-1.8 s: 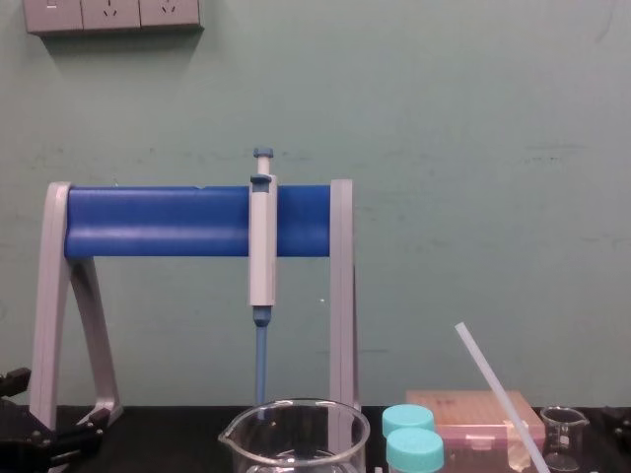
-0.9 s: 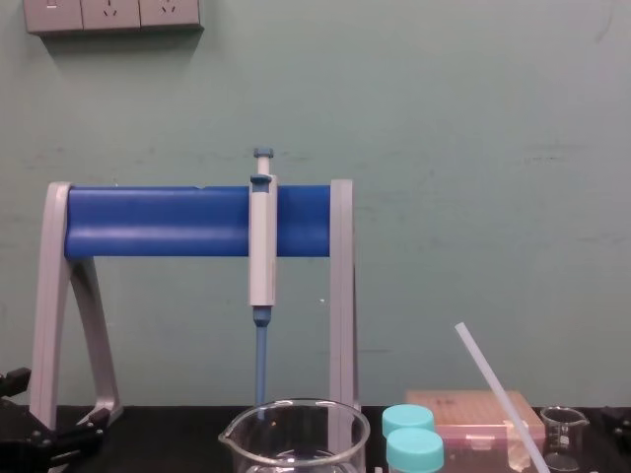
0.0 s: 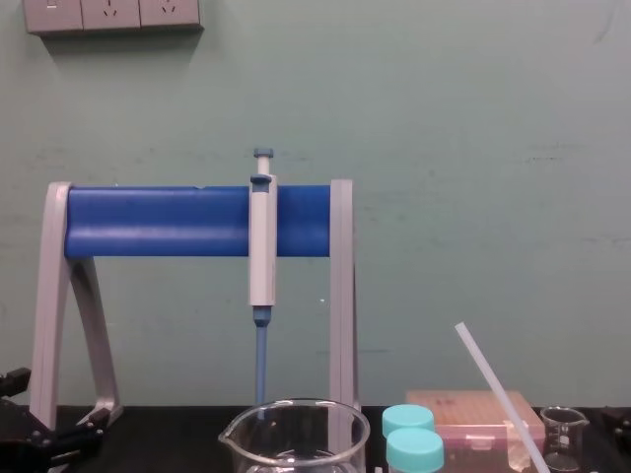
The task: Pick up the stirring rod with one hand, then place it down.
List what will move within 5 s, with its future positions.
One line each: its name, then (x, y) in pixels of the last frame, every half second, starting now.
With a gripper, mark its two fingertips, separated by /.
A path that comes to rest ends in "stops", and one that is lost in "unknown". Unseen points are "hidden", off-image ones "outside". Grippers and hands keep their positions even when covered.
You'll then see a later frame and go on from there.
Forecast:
right black gripper: (606, 416)/(629, 376) (607, 412)/(629, 371) (607, 408)/(629, 366) (588, 357)/(629, 307) (536, 305)/(607, 246) (490, 297)/(561, 243) (454, 305)/(519, 259) (445, 332)/(506, 294) (438, 357)/(494, 325) (437, 373)/(492, 341) (442, 380)/(497, 349)

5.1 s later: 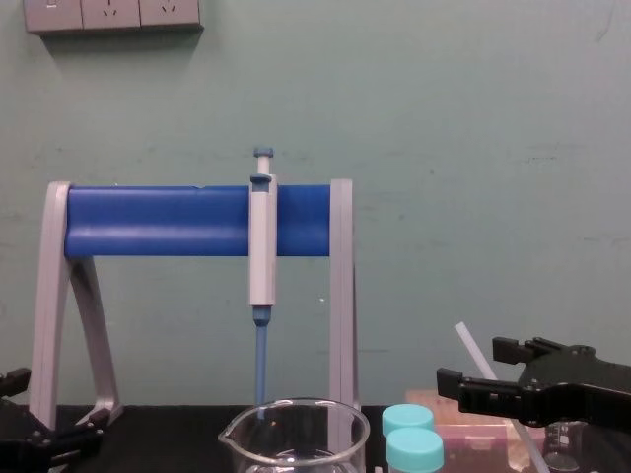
white stirring rod: (524, 437) (524, 437) (526, 436) (529, 435) (532, 427) (533, 386) (544, 326) (571, 300) (611, 313) (616, 315) (616, 315)
right black gripper: (443, 381)/(498, 350) (444, 379)/(494, 350) (458, 372)/(484, 355) (468, 368)/(480, 359) (472, 357)/(481, 351) (479, 309)/(489, 303) (500, 241)/(511, 235) (529, 213)/(542, 206) (570, 226)/(584, 218) (576, 228)/(590, 220) (576, 228)/(590, 220)

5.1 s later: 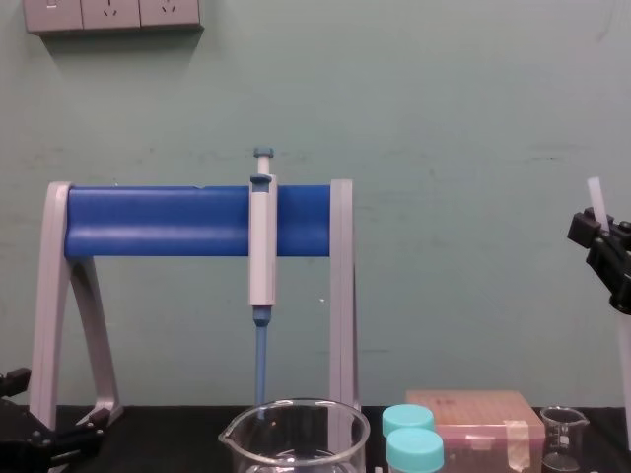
white stirring rod: (616, 315) (616, 315) (616, 315) (616, 315) (616, 315) (616, 315) (616, 315) (615, 314) (604, 318) (579, 333) (555, 348)
right black gripper: (576, 228)/(590, 220) (576, 228)/(590, 220) (576, 228)/(590, 220) (576, 228)/(590, 220) (576, 228)/(590, 220) (576, 228)/(590, 220) (576, 228)/(590, 220) (575, 226)/(588, 218) (563, 231)/(577, 223) (538, 249)/(552, 242) (513, 268)/(527, 260)

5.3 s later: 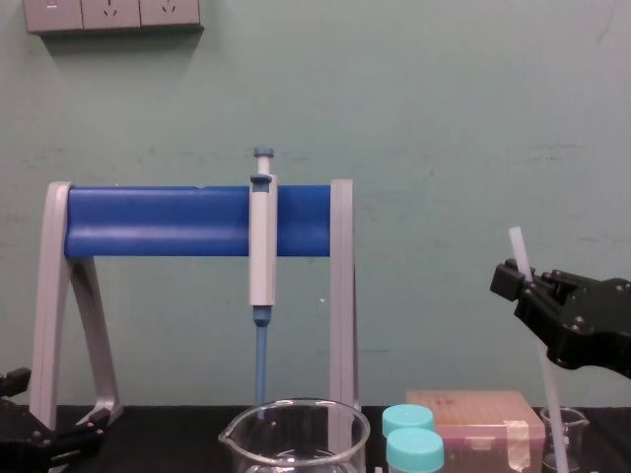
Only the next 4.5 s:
white stirring rod: (540, 358) (541, 379) (542, 399) (539, 415) (532, 424) (525, 432) stops
right black gripper: (498, 279)/(512, 271) (496, 301)/(509, 293) (495, 324)/(507, 316) (490, 339)/(508, 327) (480, 343)/(513, 321) (469, 348)/(518, 315) (503, 338)/(550, 300) (566, 318)/(601, 280) (607, 319)/(629, 282) (616, 353)/(629, 315)

